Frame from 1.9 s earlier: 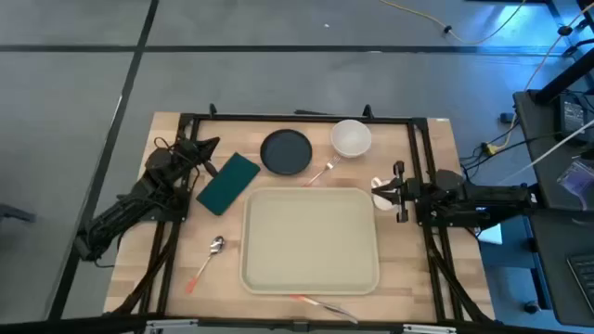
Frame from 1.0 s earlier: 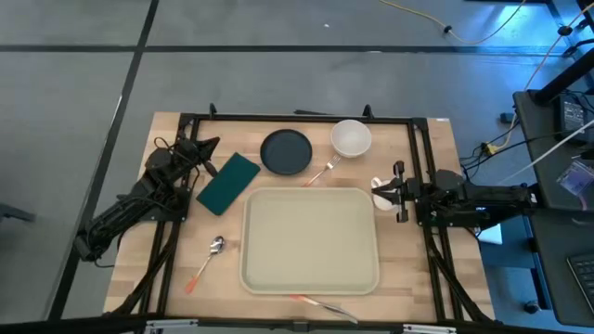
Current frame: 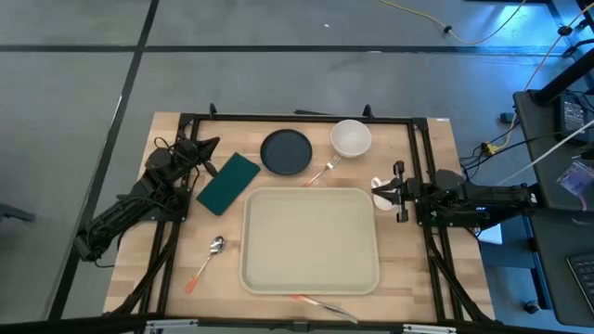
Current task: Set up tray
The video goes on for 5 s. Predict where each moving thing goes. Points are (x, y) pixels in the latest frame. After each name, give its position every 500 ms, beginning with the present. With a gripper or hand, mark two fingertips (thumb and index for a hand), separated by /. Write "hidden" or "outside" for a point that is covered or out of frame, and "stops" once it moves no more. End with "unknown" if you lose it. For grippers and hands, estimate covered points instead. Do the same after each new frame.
passer-by's hand: outside outside outside outside outside outside outside outside (474, 66)/(471, 75) (401, 67)/(399, 76) (283, 53)/(283, 61)
robot's right gripper: (372, 192)/(372, 190) (372, 192)/(372, 190) (372, 192)/(372, 190) (372, 192)/(372, 190) (372, 192)/(372, 190) (374, 189)/(374, 187) (377, 191)/(376, 176) (389, 165)/(396, 160) (394, 186)/(403, 182) (395, 190)/(404, 186) (394, 191)/(404, 187)

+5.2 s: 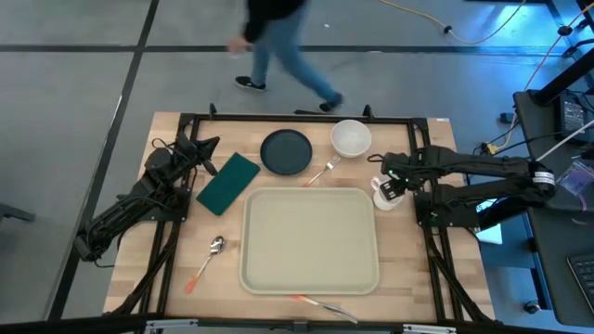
white mug: (385, 195) (384, 192) (377, 189) (362, 189) (356, 199) (354, 205) stops
passer-by's hand: (229, 43)/(229, 50) (118, 22)/(119, 29) (41, 16)/(44, 24) (63, 41)/(69, 50) outside outside outside outside outside outside outside
robot's right gripper: (395, 190)/(404, 185) (394, 189)/(398, 186) (389, 174)/(389, 174) (372, 176)/(372, 175) (363, 189)/(364, 189) (361, 198)/(361, 198) (361, 196)/(361, 196) (358, 192)/(362, 187) (371, 174)/(374, 168) (377, 168)/(381, 163) (373, 170)/(375, 164)

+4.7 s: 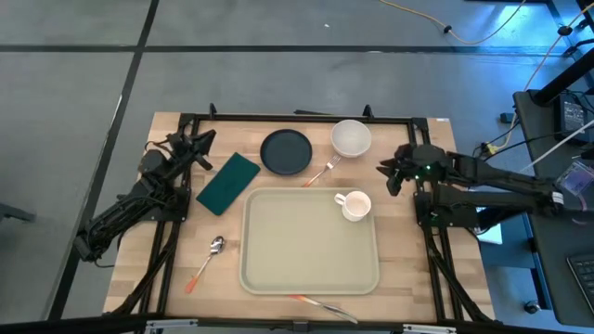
dark round plate: (286, 152) (286, 152) (286, 152) (286, 152) (286, 152) (286, 152) (287, 153) (293, 150) (306, 186) (320, 226) (327, 241)
robot's left gripper: (214, 130)/(215, 131) (216, 132)/(217, 133) (221, 138)/(223, 147) (248, 136)/(253, 141) (262, 124)/(268, 127) (266, 134)/(272, 137) (267, 139)/(272, 141) (275, 134)/(275, 134) (306, 164)/(306, 164) (317, 202)/(317, 202) (323, 219)/(323, 219)

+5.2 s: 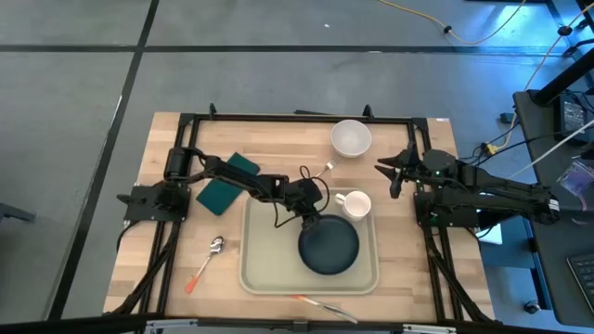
robot's left gripper: (323, 218)/(323, 218) (323, 216)/(324, 218) (324, 213)/(325, 216) (329, 181)/(330, 186) (322, 175)/(323, 180) (320, 173)/(321, 178) (315, 169)/(316, 174) (280, 151)/(282, 155) (253, 148)/(255, 152) (248, 151)/(251, 153) (249, 151)/(251, 154)
robot's right gripper: (375, 167)/(377, 161) (375, 166)/(377, 161) (375, 167)/(377, 161) (374, 167)/(377, 161) (375, 161)/(383, 149) (373, 168)/(379, 155) (374, 164)/(379, 155) (378, 157)/(378, 157) (380, 140)/(380, 140) (372, 124)/(375, 121) (366, 130)/(376, 125)

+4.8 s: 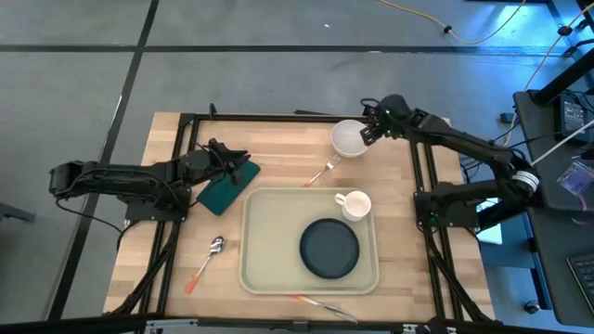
white bowl: (351, 139) (351, 138) (352, 136) (345, 149) (336, 195) (336, 236) (332, 243) stops
robot's right gripper: (368, 126)/(377, 121) (365, 135)/(375, 131) (367, 133)/(368, 133) (356, 124)/(356, 123) (336, 180)/(336, 180) (333, 217)/(333, 216) (331, 222)/(331, 222) (331, 225)/(331, 224) (333, 225)/(334, 220) (359, 194)/(360, 188) (372, 178)/(374, 174)

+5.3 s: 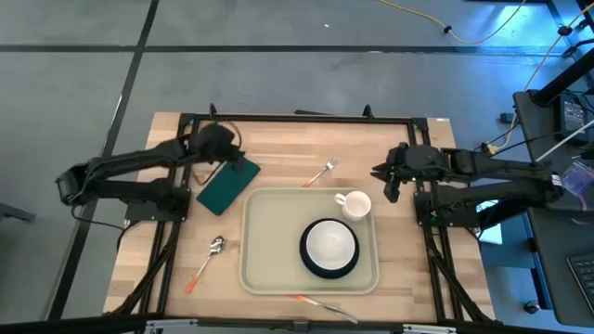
dark green napkin: (228, 184) (228, 184) (228, 184) (227, 183) (236, 173) (258, 173) (272, 202) (282, 239) (290, 253) (288, 244) (285, 249)
robot's left gripper: (239, 148)/(246, 153) (237, 153)/(243, 156) (237, 158)/(243, 162) (241, 161)/(242, 161) (247, 147)/(248, 148) (256, 148)/(256, 148) (265, 185)/(265, 185) (270, 222)/(270, 223) (282, 240)/(282, 241) (274, 231)/(274, 232) (271, 241)/(271, 241)

